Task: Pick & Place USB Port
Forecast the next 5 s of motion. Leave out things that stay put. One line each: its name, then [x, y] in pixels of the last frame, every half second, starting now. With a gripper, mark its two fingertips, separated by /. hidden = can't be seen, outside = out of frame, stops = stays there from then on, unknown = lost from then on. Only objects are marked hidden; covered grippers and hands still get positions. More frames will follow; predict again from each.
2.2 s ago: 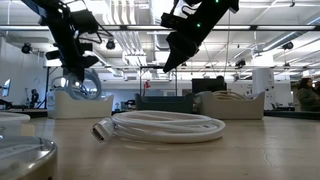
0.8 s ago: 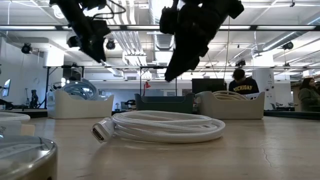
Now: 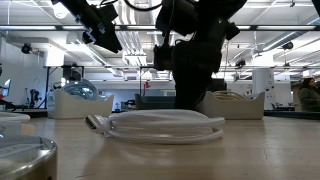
white coiled USB cable: [159, 127] [159, 127] [162, 123] [160, 102] [157, 76] [162, 92] [162, 81] [166, 87] [170, 99] [172, 103] [172, 103]
robot's left gripper: [116, 52]/[120, 50] [116, 53]/[120, 51] [112, 61]/[115, 60] [109, 65]/[113, 65] [114, 62]/[118, 61] [114, 62]/[117, 61] [114, 62]/[117, 61] [113, 63]/[116, 63] [112, 66]/[116, 65] [111, 57]/[109, 49] [51, 86]/[38, 78]
robot's right gripper: [174, 121]/[175, 123] [173, 115]/[174, 117] [168, 141]/[168, 139] [165, 89]/[165, 89] [164, 70]/[165, 69] [175, 88]/[175, 87] [175, 71]/[176, 70] [179, 86]/[180, 85] [177, 88]/[181, 85] [173, 74]/[177, 71] [163, 68]/[166, 67]

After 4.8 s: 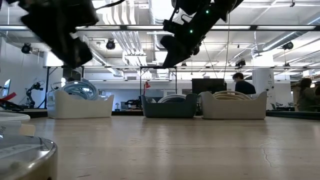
white coiled cable with tag: [6, 123] [6, 123] [11, 125] [29, 123] [103, 95] [135, 90] [142, 86] [149, 82] [156, 79] [163, 76] [168, 75]
robot's left gripper: [78, 65]/[70, 55] [24, 112]/[10, 105] outside [25, 126]/[23, 126] [104, 74]/[104, 75] [128, 73]/[128, 73] [136, 62]/[136, 63] [138, 60]/[138, 60] [136, 64]/[136, 64] [134, 63]/[139, 65] [133, 64]/[138, 66]
robot's right gripper: [164, 69]/[168, 68] [163, 68]/[166, 67] [163, 68]/[166, 68] [159, 69]/[162, 69] [144, 56]/[147, 60] [144, 56]/[146, 60] [149, 65]/[152, 68] [151, 68]/[151, 68] [149, 60]/[149, 60] [160, 48]/[160, 48] [165, 65]/[165, 65]

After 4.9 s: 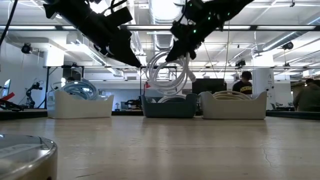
white coiled cable with tag: [168, 73] [170, 83] [170, 93] [170, 100] stops
robot's left gripper: [133, 64]/[138, 65] [129, 71]/[133, 73] [127, 73]/[132, 76] stops
robot's right gripper: [166, 60]/[166, 60] [169, 80]/[169, 80] [169, 80]/[171, 80] [177, 77]/[180, 76] [188, 73]/[190, 74] [258, 67]/[255, 72] outside outside outside outside [222, 60]/[222, 60]

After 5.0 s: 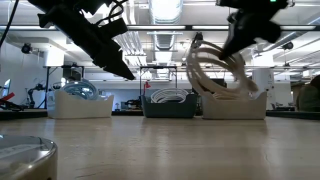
beige coiled cable: [218, 72] [218, 69] [229, 84] [227, 88] [223, 88] [222, 92] [221, 96] [222, 98] stops
robot's left gripper: [129, 75]/[132, 78] [129, 75]/[132, 78] [129, 75]/[132, 78] [130, 75]/[133, 78] [130, 76]/[133, 78] [130, 76]/[133, 78] [130, 76]/[133, 78] [105, 77]/[102, 80] outside outside [23, 112]/[20, 112]
robot's right gripper: [222, 60]/[222, 60] [222, 53]/[222, 53] [241, 79]/[241, 78] [227, 75]/[227, 74] [229, 78]/[229, 78] [226, 80]/[227, 80] [227, 82]/[228, 79] [209, 69]/[212, 68] [209, 75]/[211, 73] [211, 78]/[213, 77] [187, 64]/[190, 64]

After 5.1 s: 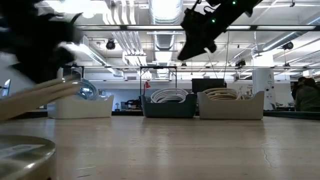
beige coiled cable: [34, 98] [126, 72] [129, 84] [142, 80] [151, 85] [165, 78] [179, 71] [194, 74] [209, 83] [224, 92] [230, 96]
robot's left gripper: [49, 101]/[47, 102] [118, 66]/[119, 66] [117, 77]/[118, 78] [129, 71]/[131, 72] [135, 71]/[136, 71] [140, 67]/[142, 68] [138, 57]/[144, 59] [124, 51]/[129, 53] stops
robot's right gripper: [180, 60]/[182, 61] [150, 59]/[151, 60] [150, 62]/[154, 63] [147, 64]/[153, 65] [158, 73]/[161, 72] [161, 74]/[161, 74] [175, 71]/[175, 71] [216, 52]/[216, 52] [230, 74]/[230, 73] [232, 83]/[232, 80] [225, 69]/[227, 66]

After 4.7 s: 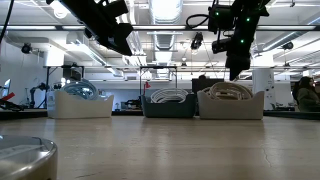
robot's left gripper: [125, 52]/[130, 54] [121, 45]/[126, 47] [97, 41]/[100, 40] [90, 41]/[90, 38] [81, 41]/[81, 38] [82, 50]/[81, 48] [82, 53]/[81, 50] stops
robot's right gripper: [231, 81]/[232, 77] [224, 57]/[226, 56] [231, 44]/[232, 45] [238, 45]/[237, 47] [245, 40]/[244, 42] [248, 49]/[247, 50] [247, 54]/[246, 55] stops

